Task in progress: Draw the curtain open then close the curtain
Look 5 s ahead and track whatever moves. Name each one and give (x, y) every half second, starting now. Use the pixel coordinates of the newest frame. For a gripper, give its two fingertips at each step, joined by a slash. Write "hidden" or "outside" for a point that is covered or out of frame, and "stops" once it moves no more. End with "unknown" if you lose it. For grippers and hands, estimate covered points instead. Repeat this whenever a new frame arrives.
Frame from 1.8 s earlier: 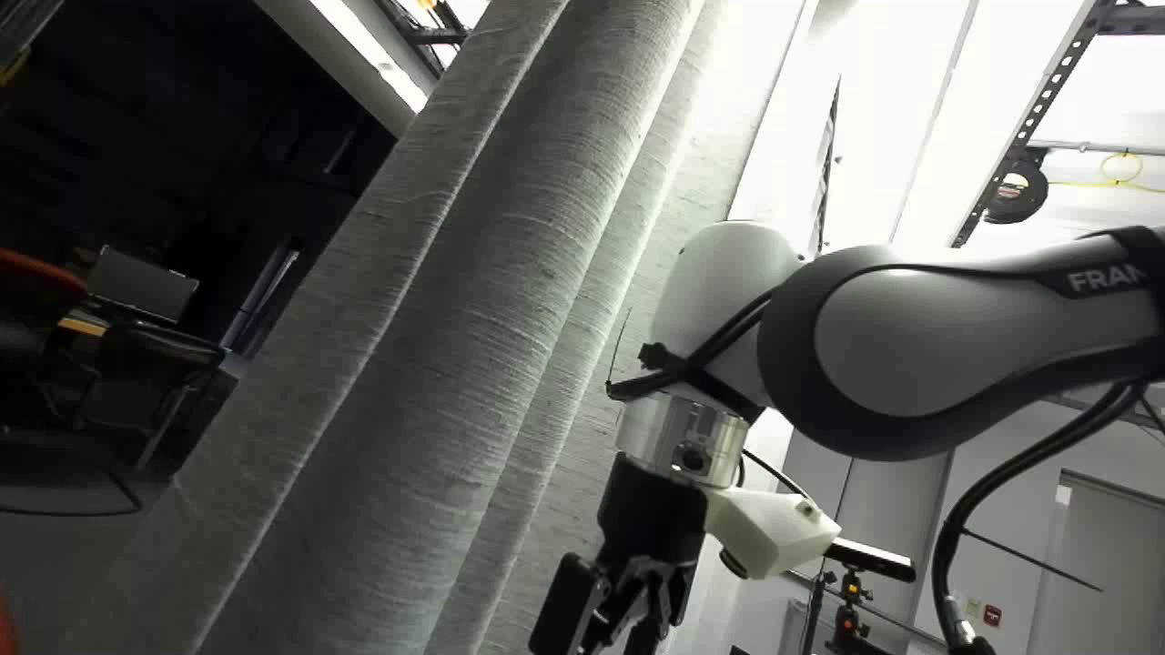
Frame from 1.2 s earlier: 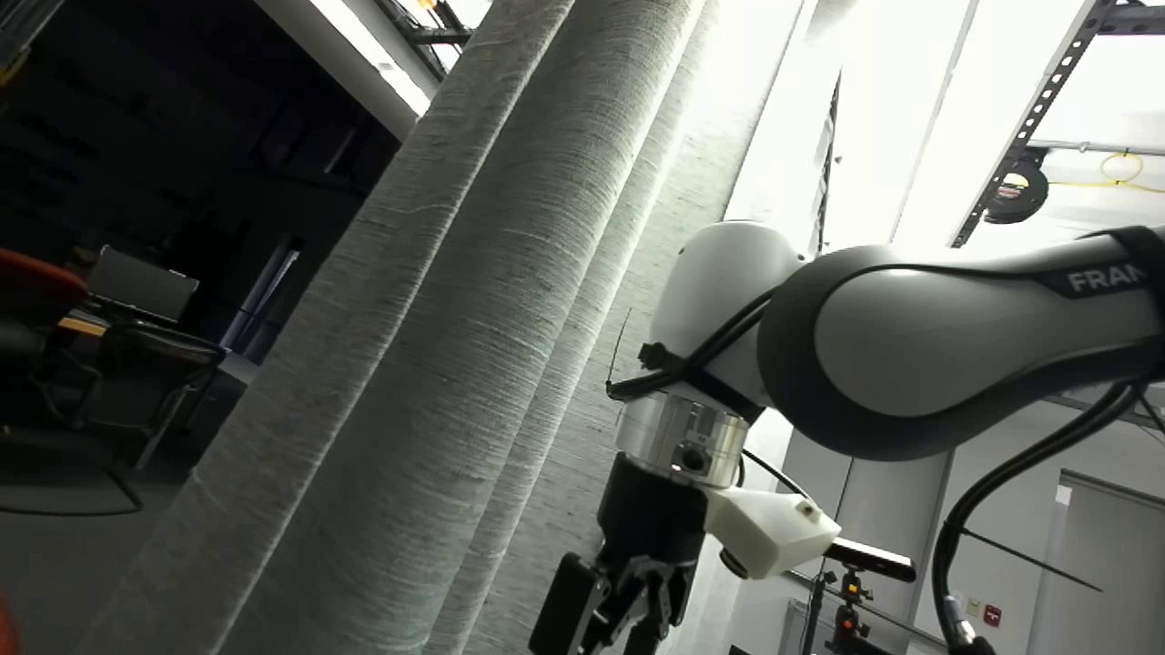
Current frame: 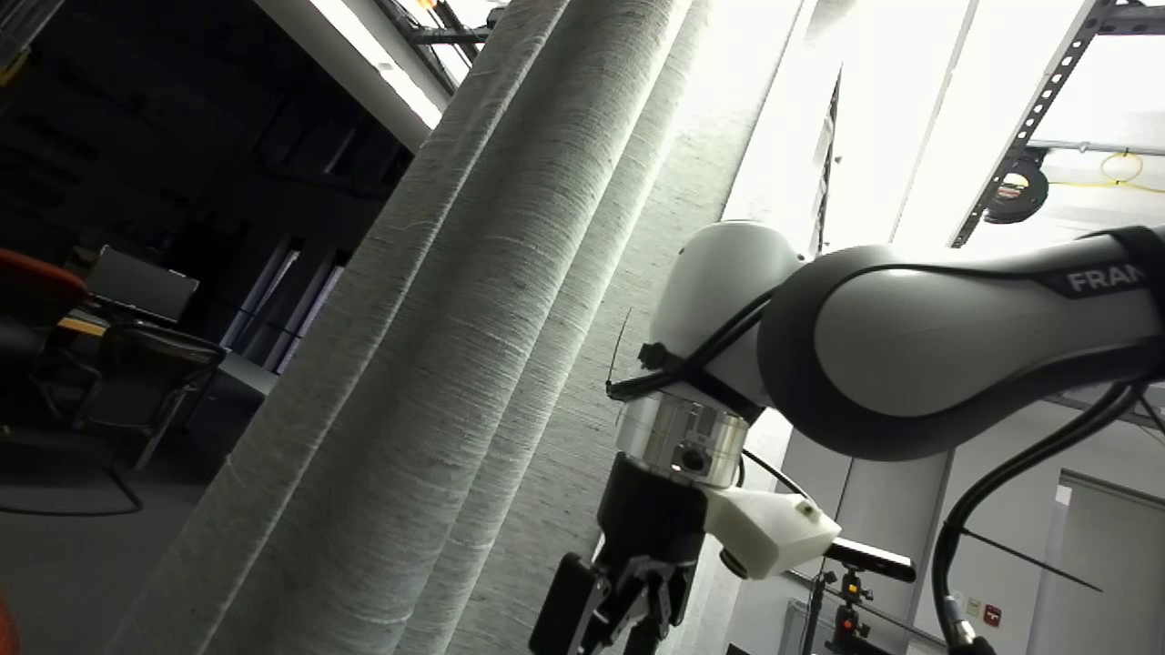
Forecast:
gripper: outside outside outside outside outside outside (431, 589)/(345, 652) (415, 482)/(318, 474) (425, 339)/(341, 261) (449, 216)/(387, 100) (466, 130)/(416, 0)

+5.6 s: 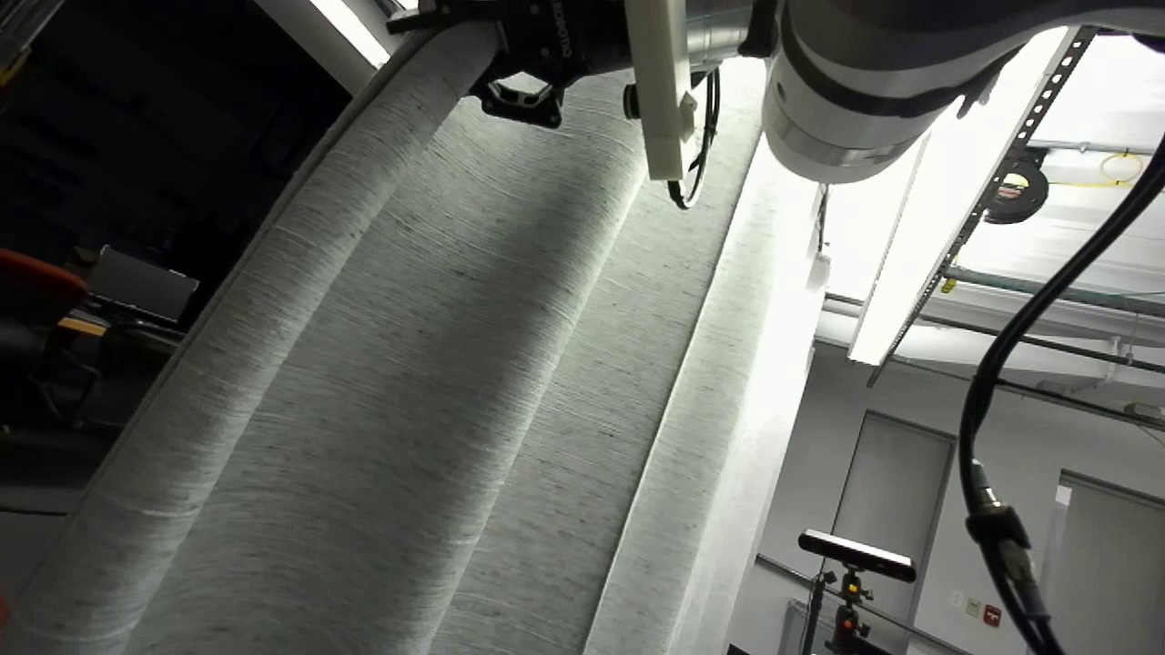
grey curtain: (492, 337) (497, 337) (524, 341) (592, 349) (642, 354) (692, 349) (745, 346) (783, 346) (754, 346) (702, 346) (686, 344)
gripper: (417, 79)/(394, 28) (415, 89)/(413, 84) (474, 181)/(472, 178) (561, 246)/(560, 244) (614, 287)/(613, 286) (662, 322)/(660, 321) (712, 353)/(711, 352) (758, 373)/(756, 372) (709, 363)/(708, 363) (648, 345)/(646, 344) (635, 340)/(634, 339)

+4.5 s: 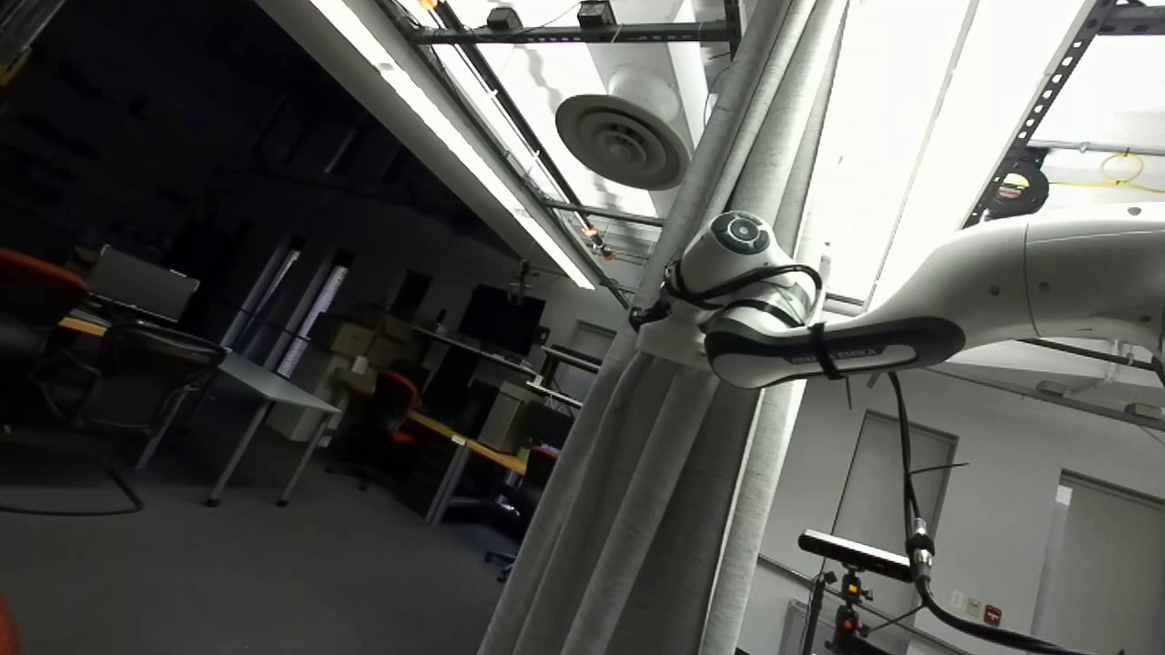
grey curtain: (703, 346) (687, 344) (671, 343) (660, 342) (653, 342) (656, 340) (666, 338) (677, 337) (681, 337) (671, 337) (661, 337)
gripper: (650, 346)/(648, 345) (636, 341)/(635, 340) (596, 426)/(577, 417) (576, 508)/(527, 483) (577, 523)/(521, 496) (586, 532)/(523, 507) (610, 554)/(541, 534) (653, 571)/(582, 558) (664, 578)/(593, 567) (668, 581)/(597, 570) (667, 567)/(599, 551)

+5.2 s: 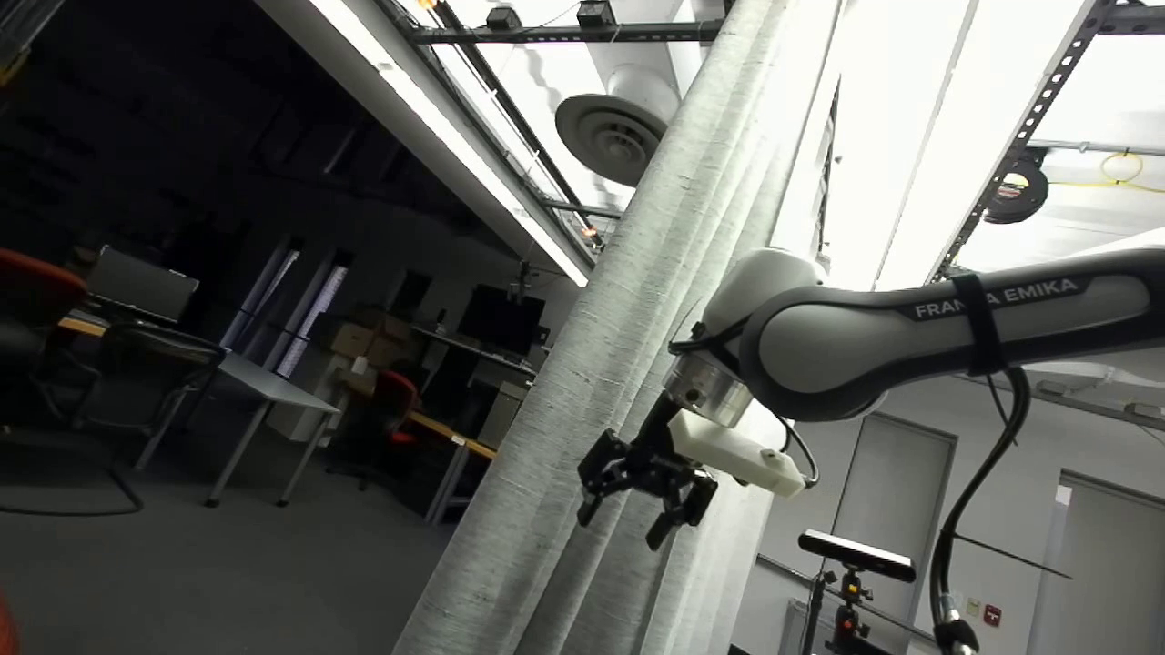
grey curtain: (657, 337) (655, 337) (653, 338) (650, 339) (646, 340) (644, 340) (633, 340) (600, 339) (502, 332) (403, 317) (401, 317)
gripper: (649, 544)/(585, 524) (613, 483)/(557, 454) (600, 428)/(551, 395) (612, 371)/(569, 335) (624, 322)/(585, 283) (612, 289)/(584, 257) (581, 268)/(574, 259) (538, 210)/(536, 208) (478, 10)/(476, 5) outside outside

